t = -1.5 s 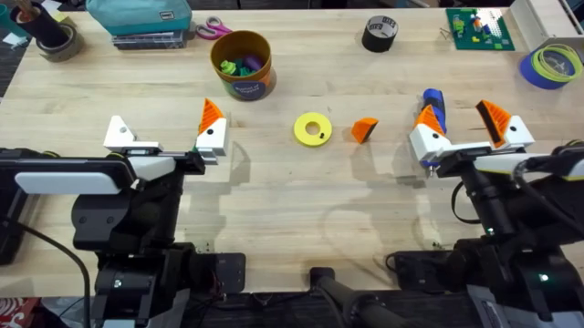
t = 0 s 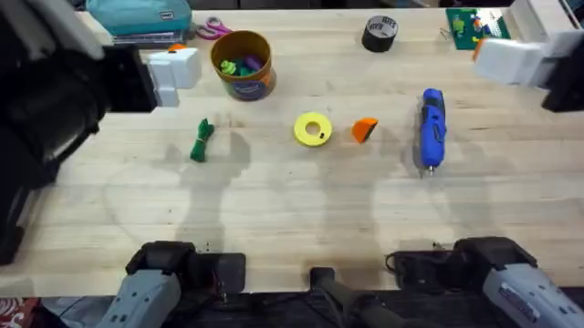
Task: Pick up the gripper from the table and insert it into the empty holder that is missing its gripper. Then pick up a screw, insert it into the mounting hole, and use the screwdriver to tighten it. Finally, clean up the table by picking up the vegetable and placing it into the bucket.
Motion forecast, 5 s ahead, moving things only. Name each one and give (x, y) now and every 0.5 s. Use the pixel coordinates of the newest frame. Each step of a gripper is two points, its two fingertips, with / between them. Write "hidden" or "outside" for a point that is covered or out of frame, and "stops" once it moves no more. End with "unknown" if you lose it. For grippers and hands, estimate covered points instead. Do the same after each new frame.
left gripper: (84, 55)/(177, 46) (104, 77)/(185, 79) (123, 100)/(193, 112) (152, 116)/(211, 135) (175, 126)/(207, 143) (179, 123)/(198, 137) (159, 83)/(181, 97) (123, 73)/(146, 77) (100, 72)/(178, 85) (100, 42)/(179, 50) outside
right gripper: (477, 47)/(550, 46) (461, 72)/(535, 72) (444, 97)/(520, 98) (444, 97)/(520, 98) (444, 99)/(520, 101) (443, 100)/(519, 102) (443, 100)/(519, 102) (443, 100)/(519, 102) (443, 102)/(519, 103) (442, 151)/(512, 146) (443, 162)/(511, 159)

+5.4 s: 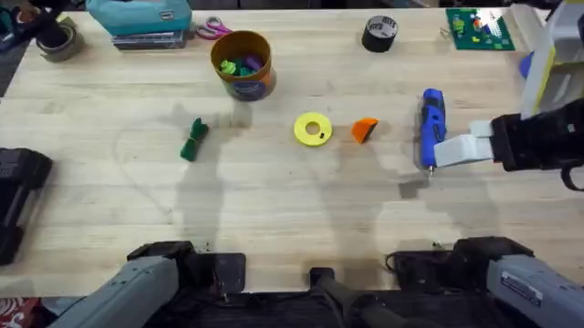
left gripper: outside (119, 11)/(214, 10) (162, 59)/(259, 87) (210, 96)/(291, 149) (238, 124)/(301, 189) (254, 142)/(304, 213) (252, 140)/(303, 212) (236, 128)/(299, 186) (232, 124)/(297, 180) stops

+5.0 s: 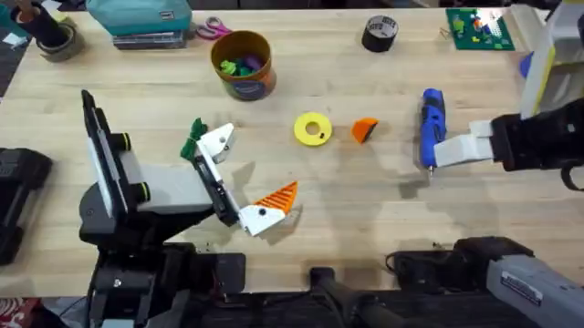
orange gripper finger piece: (364, 129) (364, 129) (364, 129) (364, 129) (364, 129) (364, 130) (364, 130) (362, 119) (344, 60) (326, 2) (317, 61)
right gripper: (443, 162)/(500, 161) (431, 139)/(486, 136) (384, 130)/(432, 118) (353, 131)/(394, 113) (346, 142)/(382, 124) (344, 146)/(374, 130) (356, 138)/(368, 132) (355, 124)/(366, 119) (341, 62)/(348, 62) (327, 0)/(330, 5) (320, 56)/(323, 67)

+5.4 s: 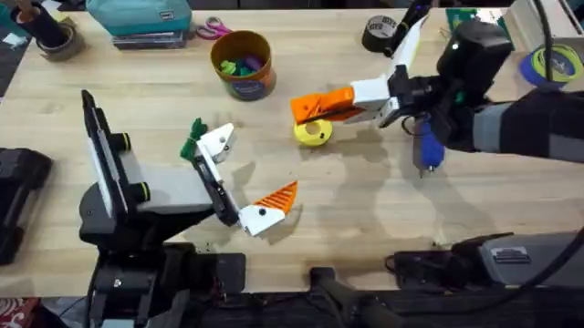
orange gripper finger piece: (309, 108) (296, 122) (283, 133) (273, 139) (258, 150) (253, 149) (251, 149) (249, 149) stops
right gripper: (314, 100)/(318, 117) (301, 113)/(304, 128) (289, 125)/(293, 138) (279, 131)/(284, 145) (264, 141)/(270, 156) (259, 140)/(264, 156) (258, 140)/(263, 156) (255, 140)/(261, 155) stops

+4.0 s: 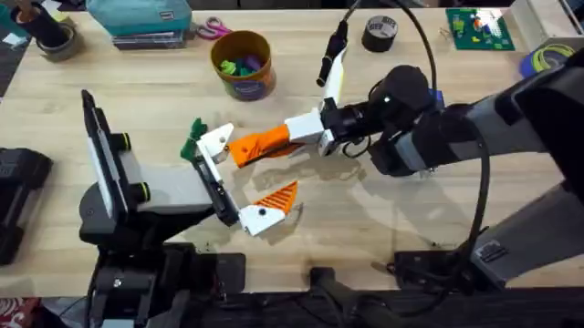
orange gripper finger piece: (246, 149) (246, 149) (246, 148) (246, 148) (246, 148) (246, 147) (242, 146) (237, 144) stops
right gripper: (254, 140)/(259, 155) (253, 140)/(259, 154) (253, 139)/(258, 154) (253, 138)/(258, 153) (253, 138)/(258, 153) (252, 138)/(258, 153) (248, 136)/(254, 152) (244, 134)/(250, 150) (237, 132)/(244, 148) (234, 130)/(242, 148) (232, 128)/(242, 150)

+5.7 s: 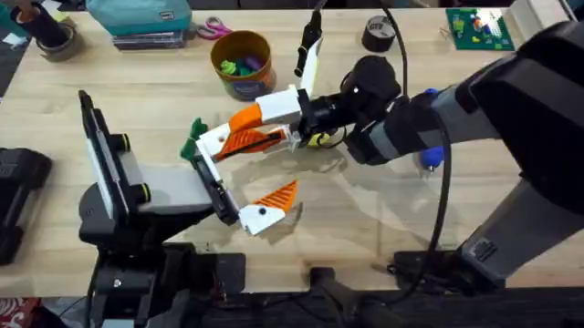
right gripper: (230, 125)/(243, 151) (230, 125)/(243, 151) (233, 125)/(245, 151) (240, 125)/(250, 149) (247, 125)/(256, 148) (251, 127)/(258, 146) (249, 133)/(255, 145) (247, 131)/(254, 143) stops

